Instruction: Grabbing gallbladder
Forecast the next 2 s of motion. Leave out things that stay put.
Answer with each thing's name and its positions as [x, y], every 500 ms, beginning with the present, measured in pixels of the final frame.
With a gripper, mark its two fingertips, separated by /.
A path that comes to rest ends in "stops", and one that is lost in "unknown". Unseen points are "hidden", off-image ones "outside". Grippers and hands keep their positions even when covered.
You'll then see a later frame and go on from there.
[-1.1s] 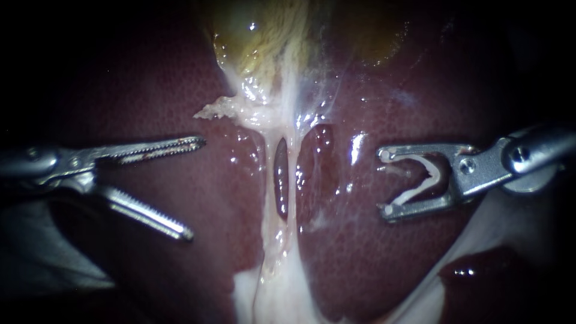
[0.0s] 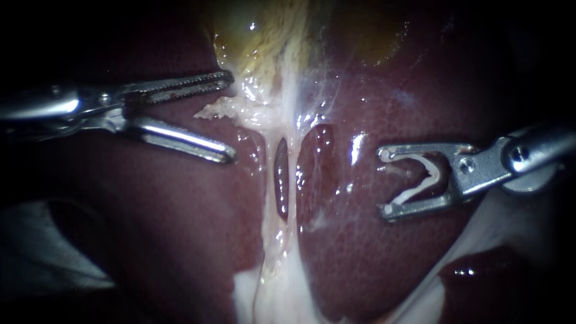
left gripper: [232, 77]/[235, 157] [243, 95]/[244, 148] [245, 103]/[247, 134] [245, 110]/[249, 120] [211, 87]/[215, 97]

